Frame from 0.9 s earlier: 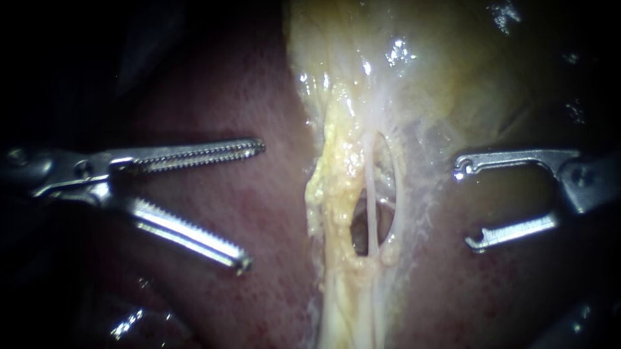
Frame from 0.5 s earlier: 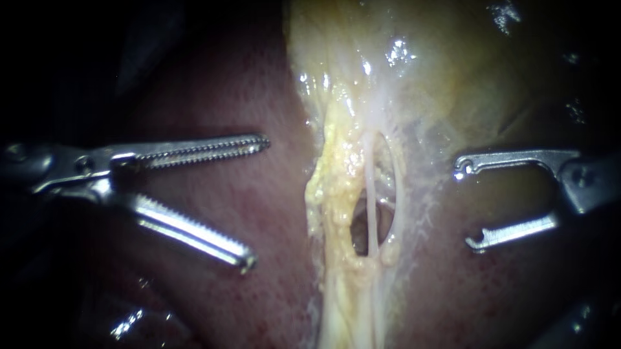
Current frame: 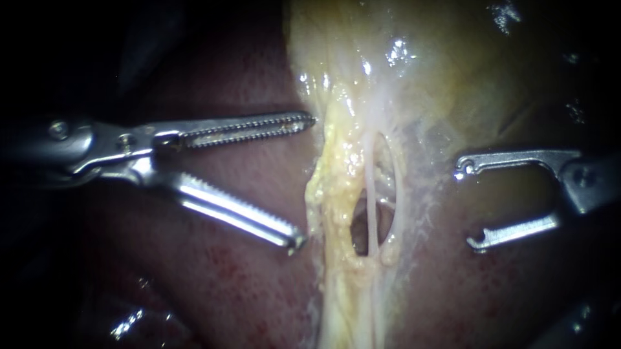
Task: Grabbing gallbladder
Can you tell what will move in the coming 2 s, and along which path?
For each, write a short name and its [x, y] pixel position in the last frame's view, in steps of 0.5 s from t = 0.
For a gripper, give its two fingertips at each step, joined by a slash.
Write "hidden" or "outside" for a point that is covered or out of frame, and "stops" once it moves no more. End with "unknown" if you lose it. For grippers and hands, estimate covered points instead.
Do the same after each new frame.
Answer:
left gripper: [313, 120]/[301, 243] [331, 129]/[325, 232] [351, 138]/[353, 195] [352, 150]/[354, 172] [350, 157]/[350, 167]

